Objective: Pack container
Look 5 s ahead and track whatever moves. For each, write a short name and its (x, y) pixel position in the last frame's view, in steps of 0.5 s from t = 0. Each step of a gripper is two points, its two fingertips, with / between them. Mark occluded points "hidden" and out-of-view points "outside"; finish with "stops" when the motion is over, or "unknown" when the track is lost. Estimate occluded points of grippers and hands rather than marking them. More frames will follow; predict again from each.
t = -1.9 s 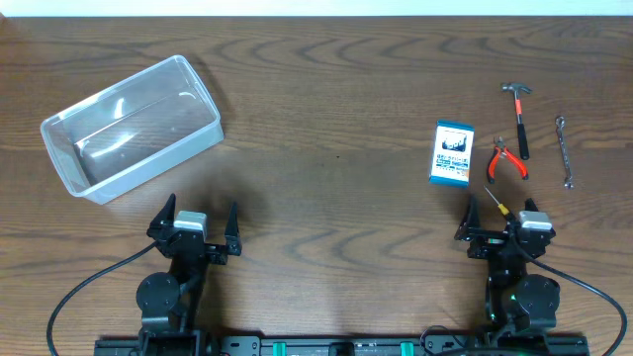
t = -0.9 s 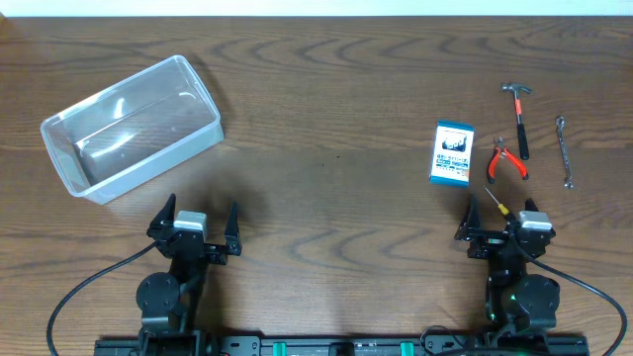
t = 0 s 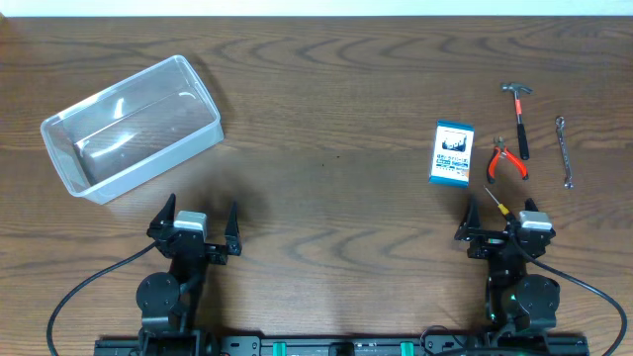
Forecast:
clear plastic container: (132, 129) (132, 129) (132, 129) (132, 129) (132, 129) (132, 129) (132, 129) (137, 127) (142, 125) (145, 121) (177, 115)
robot's left gripper: (182, 197)/(234, 203) (180, 198)/(231, 201) (159, 160)/(213, 152) (156, 194)/(210, 182) (60, 162)/(110, 127) (19, 175)/(65, 141) (39, 177)/(84, 151) (66, 168)/(89, 153) (76, 165)/(83, 161) (83, 163)/(83, 162) (111, 150)/(112, 149)
robot's right gripper: (472, 195)/(526, 200) (460, 194)/(508, 197) (447, 158)/(496, 161) (436, 138)/(487, 137) (410, 143)/(458, 137) (408, 157)/(455, 145) (409, 161)/(456, 148) (412, 170)/(457, 157) (412, 170)/(456, 158) (415, 170)/(459, 158) (428, 162)/(474, 151)

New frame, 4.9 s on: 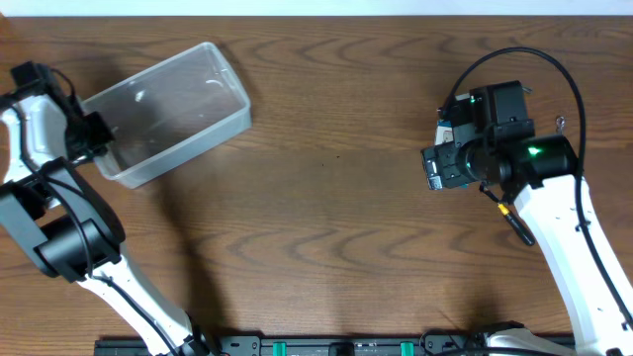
clear plastic container: (164, 115) (228, 118) (284, 139) (313, 147) (305, 142) stops
robot's left gripper: (102, 153)/(103, 152) (159, 143)/(160, 143) (232, 146)/(233, 146) (242, 139)/(243, 140) (230, 145)/(235, 145) (206, 128)/(240, 130) (108, 110)/(172, 105) (41, 156)/(101, 127) (48, 154)/(107, 126) stops
robot's right gripper: (425, 164)/(470, 153) (440, 157)/(489, 150) (449, 155)/(500, 154) (446, 165)/(497, 163) (446, 168)/(497, 166) (445, 170)/(498, 168) (450, 163)/(504, 166) (454, 94)/(505, 106) (433, 126)/(477, 137) (431, 146)/(473, 157) (431, 151)/(464, 160)

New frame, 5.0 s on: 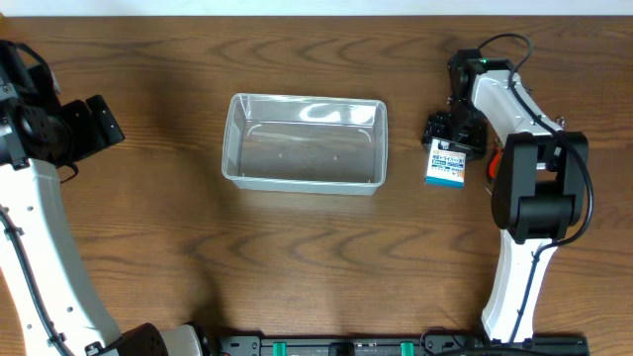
blue and white box: (448, 154) (448, 154) (437, 146) (382, 105) (311, 122) (309, 158) stops
robot's left gripper: (49, 154)/(108, 127) (50, 155)/(109, 128) (50, 155)/(109, 128) (50, 155)/(109, 128) (50, 155)/(109, 128) (51, 157)/(110, 130) (51, 157)/(110, 130) (52, 159)/(111, 132) (54, 163)/(113, 136) (56, 167)/(115, 140) (57, 169)/(116, 142)
robot's right gripper: (431, 151)/(464, 160) (432, 152)/(461, 160) (433, 147)/(463, 153) (393, 90)/(427, 79) (303, 135)/(318, 106) (303, 171)/(318, 137) (352, 79)/(395, 44) (504, 73)/(557, 71) (498, 101)/(544, 98) (499, 109)/(543, 108) (495, 110)/(534, 111)

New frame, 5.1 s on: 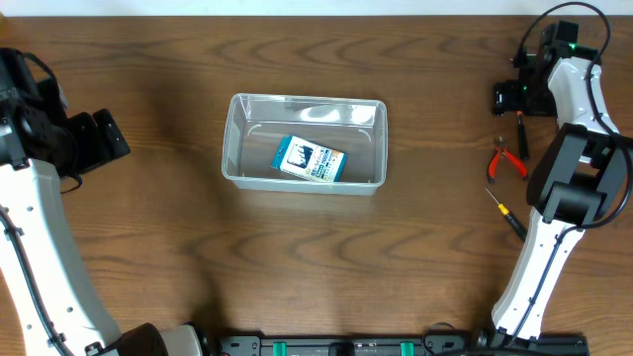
small claw hammer: (519, 119) (516, 119) (513, 119) (509, 113) (491, 82) (357, 100) (310, 131) (306, 143) (300, 140) stops
robot's right gripper: (496, 110)/(533, 112) (506, 114)/(520, 116) (512, 116)/(515, 116) (512, 115)/(514, 116) (487, 76)/(489, 75) (319, 92)/(320, 90) (313, 138)/(315, 134) (319, 136)/(328, 118) (492, 78)/(534, 81) (466, 135)/(502, 143) (471, 160)/(506, 170)

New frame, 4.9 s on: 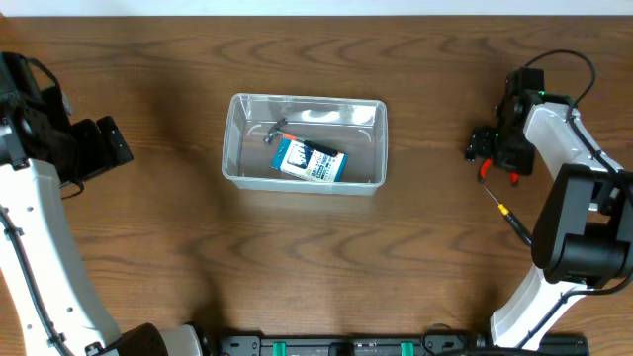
red-handled pliers: (498, 164) (498, 164) (498, 163) (497, 160) (496, 158) hidden (332, 122) (331, 131) (329, 139) stops
robot's right gripper: (471, 158)/(507, 168) (469, 158)/(504, 168) (474, 161)/(496, 167) (485, 163)/(486, 164) (476, 154)/(477, 154) (372, 83)/(374, 82) (329, 138)/(330, 137) (329, 152)/(335, 145) (414, 79)/(459, 63) (496, 128)/(552, 136) (466, 216)/(521, 211)

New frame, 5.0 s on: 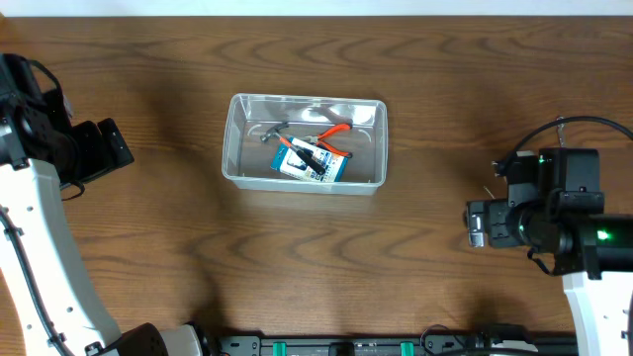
yellow and black screwdriver: (511, 218) (511, 218) (511, 218) (511, 218) (511, 217) (509, 213) (508, 210) (506, 207) hidden (324, 146) (320, 160)
robot's right gripper: (466, 216)/(521, 211) (508, 196)/(561, 188) (492, 219)/(532, 209) (497, 229)/(532, 219) (497, 231)/(524, 223) (499, 225)/(517, 221) (505, 222)/(511, 221) (499, 205)/(505, 204) (396, 95)/(402, 91) (327, 143)/(329, 137) (328, 161)/(333, 142)

